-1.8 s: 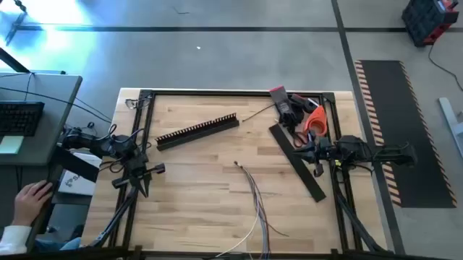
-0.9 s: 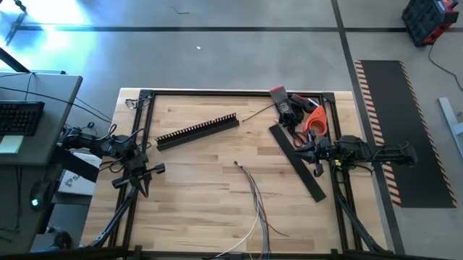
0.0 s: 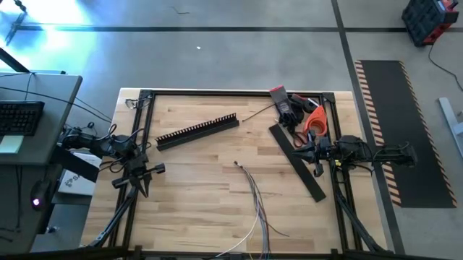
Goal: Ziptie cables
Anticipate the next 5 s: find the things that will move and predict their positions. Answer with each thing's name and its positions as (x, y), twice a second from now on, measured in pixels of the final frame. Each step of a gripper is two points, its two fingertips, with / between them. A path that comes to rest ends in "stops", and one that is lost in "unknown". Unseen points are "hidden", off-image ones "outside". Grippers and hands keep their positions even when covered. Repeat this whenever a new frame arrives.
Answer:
black slotted cable duct: (198, 131) (198, 131) (198, 131) (198, 131) (198, 131) (197, 131) (195, 132) (192, 134) (189, 137) stops
robot's left gripper: (147, 197)/(147, 197) (157, 187)/(157, 187) (174, 160)/(174, 160) (197, 144)/(198, 150) (211, 129)/(213, 136) (212, 128)/(214, 133) (212, 130)/(212, 130) (199, 129)/(199, 129) (197, 130)/(200, 132) (222, 116)/(225, 121) (245, 120)/(248, 125)

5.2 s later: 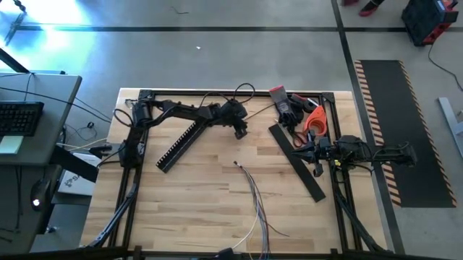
robot's left gripper: (245, 119)/(247, 123) (241, 123)/(243, 126) (242, 132)/(242, 132) (244, 124)/(245, 125) (246, 119)/(249, 123) (247, 116)/(250, 119) (240, 119)/(240, 124) (233, 153)/(230, 157) (237, 159)/(234, 163) (242, 166)/(239, 170) (249, 165)/(246, 170)

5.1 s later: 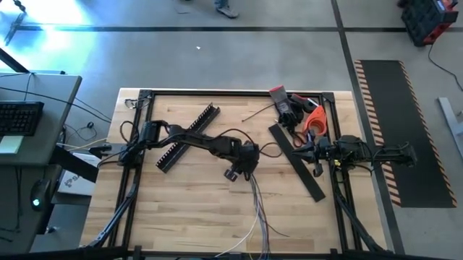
bundle of coloured wires: (258, 212) (258, 211) (267, 185) (272, 178) (278, 171) (277, 169) (252, 181) (249, 180) stops
robot's left gripper: (249, 163)/(245, 168) (244, 162)/(243, 163) (261, 136)/(261, 136) (265, 112)/(265, 112) (288, 125)/(288, 125) (243, 147)/(243, 147) (202, 168)/(202, 168) (195, 173)/(197, 176) (195, 159)/(200, 165) stops
robot's right gripper: (292, 153)/(292, 153) (292, 153)/(292, 152) (292, 153)/(292, 152) (292, 153)/(292, 152) (292, 153)/(292, 152) (292, 153)/(292, 152) (292, 153)/(292, 152) (292, 153)/(292, 152) (292, 142)/(292, 142) (264, 135)/(265, 133) (243, 128)/(243, 124)

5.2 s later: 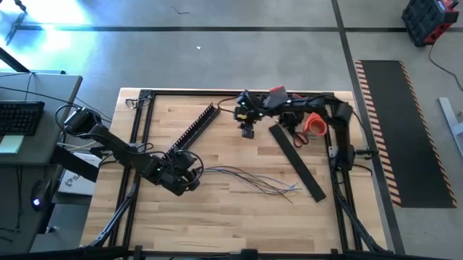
robot's left gripper: (198, 160)/(202, 167) (198, 160)/(202, 167) (206, 161)/(209, 169) (221, 168)/(220, 177) (246, 176)/(244, 185) (256, 179)/(253, 187) (257, 182)/(253, 188) (256, 182)/(252, 188) (254, 185)/(251, 190) (251, 187)/(251, 187) (251, 181)/(251, 181)
robot's right gripper: (239, 127)/(239, 122) (244, 124)/(244, 121) (233, 134)/(233, 134) (243, 183)/(243, 183) (251, 201)/(251, 201) (252, 200)/(252, 200) (252, 200)/(252, 200) (252, 201)/(252, 201) (253, 199)/(253, 199) (255, 194)/(255, 194) (257, 181)/(252, 175)

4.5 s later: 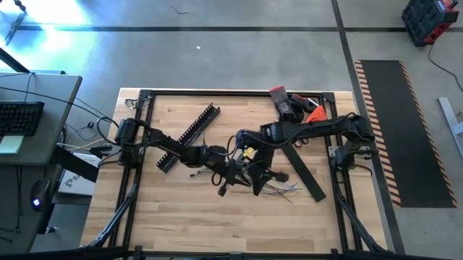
black zip tie: hidden hidden (253, 178) (258, 182) (259, 184) (259, 184) (259, 184) (256, 185) (251, 194) (247, 203) (243, 203)
robot's left gripper: (251, 187)/(251, 187) (251, 181)/(251, 181) (251, 176)/(251, 176) (250, 179)/(250, 179) (250, 181)/(250, 181) (250, 181)/(250, 181) (250, 181)/(250, 181) (240, 177)/(238, 184) (212, 164)/(212, 172) (210, 167)/(210, 174) (212, 171)/(212, 171)
robot's right gripper: (255, 194)/(255, 194) (257, 181)/(252, 175) (269, 179)/(267, 171) (279, 192)/(281, 186) (268, 195)/(271, 184) (266, 191)/(268, 184) (267, 188)/(267, 188) (266, 186)/(266, 186) (271, 198)/(271, 198) (276, 200)/(276, 200) (272, 206)/(272, 206)

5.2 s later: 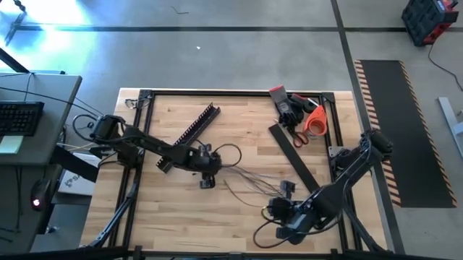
black zip tie: (242, 200) (243, 178) (239, 167) (237, 162) (236, 161) (236, 161) (240, 161) (238, 161) (238, 161) (239, 162) (240, 164)
robot's left gripper: (217, 168)/(217, 168) (217, 173)/(217, 173) (217, 176)/(217, 180) (239, 184)/(238, 190) (245, 182)/(245, 186) (242, 185)/(242, 185) (233, 185)/(233, 185) (234, 189)/(234, 189) (235, 190)/(235, 190) (235, 190)/(235, 190) (237, 185)/(237, 185)
robot's right gripper: (268, 208)/(268, 208) (259, 200)/(259, 200) (247, 194)/(247, 194) (245, 188)/(245, 188) (244, 188)/(244, 188) (246, 191)/(247, 186) (245, 163)/(249, 156) (247, 145)/(254, 139) (238, 143)/(243, 138) (239, 146)/(240, 144) (238, 149)/(238, 149)

